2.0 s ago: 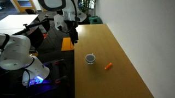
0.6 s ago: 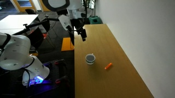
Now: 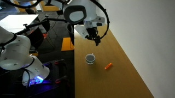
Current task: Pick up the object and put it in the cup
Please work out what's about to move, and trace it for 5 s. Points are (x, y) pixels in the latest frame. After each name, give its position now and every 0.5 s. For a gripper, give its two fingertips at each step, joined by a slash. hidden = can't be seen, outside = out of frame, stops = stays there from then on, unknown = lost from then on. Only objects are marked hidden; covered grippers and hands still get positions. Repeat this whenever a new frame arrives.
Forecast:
gripper: (97, 45)/(91, 39) (97, 54)/(92, 49) (98, 57)/(93, 51) (101, 57)/(96, 51) (107, 60)/(101, 54) (107, 62)/(102, 57) (108, 65)/(102, 59) (109, 66)/(104, 60) (110, 66)/(105, 61) (113, 66)/(107, 61) (112, 68)/(107, 63)

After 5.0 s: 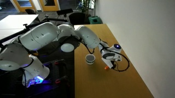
orange marker: (108, 66) (108, 66) (108, 66) (109, 66) (111, 65) (110, 63) (104, 60) hidden (98, 54) hidden (94, 52)
gripper: (112, 68)/(107, 63) (110, 69)/(106, 64) (109, 67)/(107, 65) (109, 67)/(108, 66) (112, 65)/(111, 64) (110, 64)/(109, 63) (105, 60)/(103, 60) (101, 59)/(100, 58) (102, 58)/(100, 57) (100, 53)/(99, 53) (95, 53)/(94, 53)

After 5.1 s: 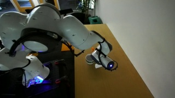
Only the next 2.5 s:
orange marker: (94, 52) (91, 52) (91, 53) (90, 55) (90, 56) (89, 58)
gripper: (94, 53)/(93, 53) (92, 52)/(91, 52) (91, 53)/(90, 54) (92, 55)/(89, 56) (96, 51)/(90, 54) (96, 48)/(90, 50)

